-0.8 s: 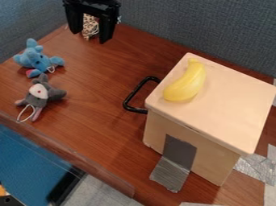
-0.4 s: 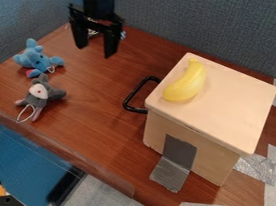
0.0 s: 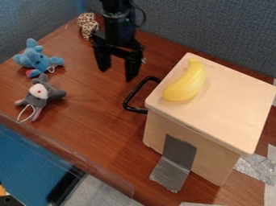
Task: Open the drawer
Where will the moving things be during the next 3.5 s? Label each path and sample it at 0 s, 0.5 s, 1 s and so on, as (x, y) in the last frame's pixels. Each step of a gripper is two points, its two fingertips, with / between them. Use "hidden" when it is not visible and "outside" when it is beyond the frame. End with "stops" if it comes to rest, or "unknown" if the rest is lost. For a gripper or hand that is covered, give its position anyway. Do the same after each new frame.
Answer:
wooden drawer with red front and black handle: (196, 120) (196, 120) (196, 120) (194, 119) (181, 112) (169, 105) (158, 99) (149, 94)
black robot gripper: (103, 71)/(129, 82) (112, 81)/(131, 89) (121, 91)/(134, 96) (126, 97)/(134, 101) (116, 91)/(123, 94) (105, 84)/(112, 87) (95, 78)/(102, 81) (88, 74)/(95, 77)

